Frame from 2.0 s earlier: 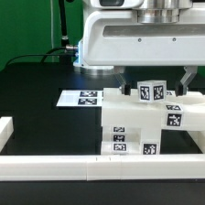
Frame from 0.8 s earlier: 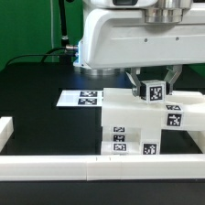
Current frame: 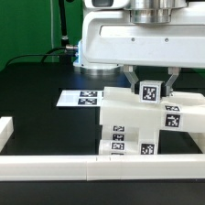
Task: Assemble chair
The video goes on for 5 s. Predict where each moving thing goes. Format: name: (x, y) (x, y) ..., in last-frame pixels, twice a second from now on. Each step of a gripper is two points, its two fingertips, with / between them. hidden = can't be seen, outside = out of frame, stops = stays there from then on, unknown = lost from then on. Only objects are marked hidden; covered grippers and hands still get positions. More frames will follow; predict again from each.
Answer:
gripper: (142, 94)/(161, 95) (143, 94)/(158, 96) (147, 94)/(156, 98) (138, 93)/(165, 100) (129, 95)/(169, 98) (127, 93)/(171, 93) (134, 94)/(163, 93) (138, 94)/(157, 94) (138, 93)/(156, 95) (140, 93)/(154, 95) (142, 93)/(149, 96)

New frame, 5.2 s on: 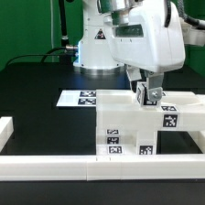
white tagged cube nut: (149, 94) (149, 94) (149, 94) (149, 94) (149, 95) (148, 95) (151, 94) (149, 95) (145, 95) stops
gripper: (139, 92)/(152, 98) (133, 91)/(162, 97) (128, 94)/(171, 97) (127, 97)/(171, 95) (133, 98)/(163, 96) (138, 97)/(157, 96) (143, 95)/(162, 97) (137, 96)/(150, 99) (138, 95)/(146, 99) (132, 93)/(153, 102) (122, 95)/(160, 100)

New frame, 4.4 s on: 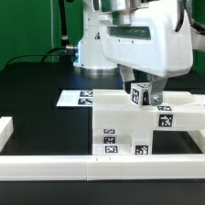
gripper: (133, 93)/(152, 102) (124, 95)/(159, 101) (119, 95)/(164, 96) (123, 98)/(165, 95) (131, 98)/(151, 97) (131, 98)/(151, 97) (131, 97)/(149, 99) (134, 96)/(147, 100) (129, 94)/(158, 103) (121, 96)/(162, 101) (119, 100)/(163, 99)

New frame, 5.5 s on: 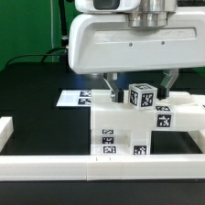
white tagged cube nut: (143, 96) (140, 96) (135, 96) (135, 96) (136, 97) stops
white chair assembly: (142, 121) (140, 120) stops
gripper: (122, 101)/(158, 98) (131, 100)/(149, 99) (126, 99)/(145, 100) (127, 100)/(143, 102) (130, 99)/(142, 103) (121, 94)/(160, 99) (115, 97)/(160, 97) (116, 100)/(158, 97) (127, 99)/(145, 97) (126, 98)/(146, 99) (127, 96)/(143, 100)

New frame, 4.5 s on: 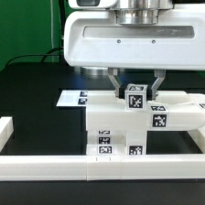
white tagged cube nut: (136, 98) (136, 98) (137, 97) (137, 97) (137, 97) (137, 97) (135, 97) (130, 96) (123, 96) (125, 95) (131, 96)
white chair assembly: (139, 120) (139, 120) (139, 120) (139, 120) (139, 120) (139, 120) (137, 120) (134, 120) (131, 120) (133, 120) (137, 120)
gripper: (126, 98)/(146, 99) (127, 96)/(143, 100) (124, 96)/(147, 101) (115, 95)/(158, 100) (119, 98)/(162, 97) (122, 102)/(156, 96) (125, 102)/(152, 96) (131, 100)/(146, 98) (113, 98)/(133, 99) (114, 98)/(133, 100) (122, 97)/(135, 101)

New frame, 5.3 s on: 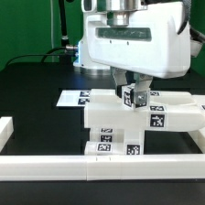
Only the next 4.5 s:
white chair assembly: (139, 120) (140, 120) (140, 120) (140, 120) (140, 120) (139, 120) (142, 121) (145, 122) stops
gripper: (125, 97)/(136, 101) (126, 97)/(137, 102) (120, 95)/(153, 102) (115, 99)/(160, 99) (120, 100)/(157, 98) (128, 99)/(147, 99) (127, 98)/(145, 100) (127, 97)/(147, 100) (125, 65)/(166, 65) (125, 65)/(166, 65)

